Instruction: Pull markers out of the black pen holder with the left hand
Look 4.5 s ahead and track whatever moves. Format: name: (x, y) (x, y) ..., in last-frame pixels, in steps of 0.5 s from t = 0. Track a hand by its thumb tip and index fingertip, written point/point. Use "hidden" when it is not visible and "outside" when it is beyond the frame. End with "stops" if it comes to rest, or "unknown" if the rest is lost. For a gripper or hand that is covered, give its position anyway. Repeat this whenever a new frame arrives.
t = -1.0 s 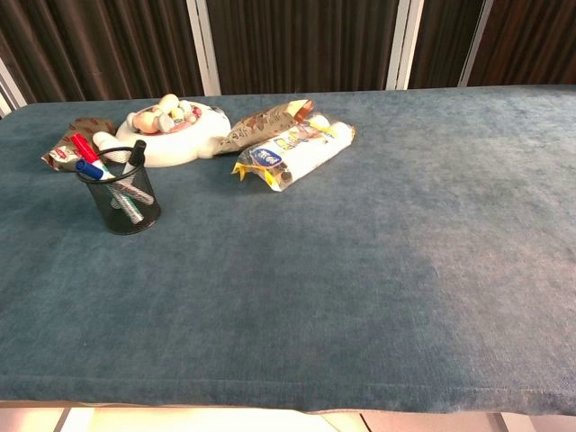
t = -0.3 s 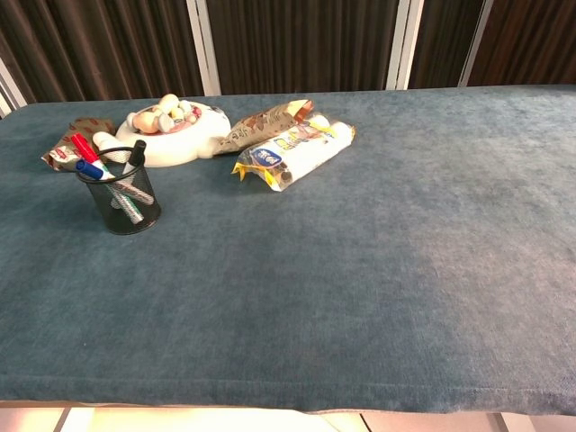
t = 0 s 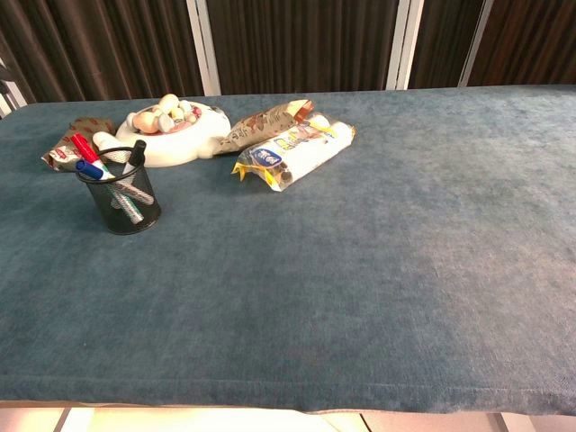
blue-capped marker: (113, 182) (113, 182) (113, 182) (113, 181) (106, 181) (98, 129) (193, 114) (222, 162) (258, 196) (258, 195)
left robot hand: outside (85, 175)/(102, 143) (91, 177)/(86, 158) (92, 176)/(80, 164) (94, 174)/(71, 171) (83, 118)/(51, 121) (190, 104)/(162, 105) (220, 156)/(207, 139) (223, 181)/(255, 108) outside

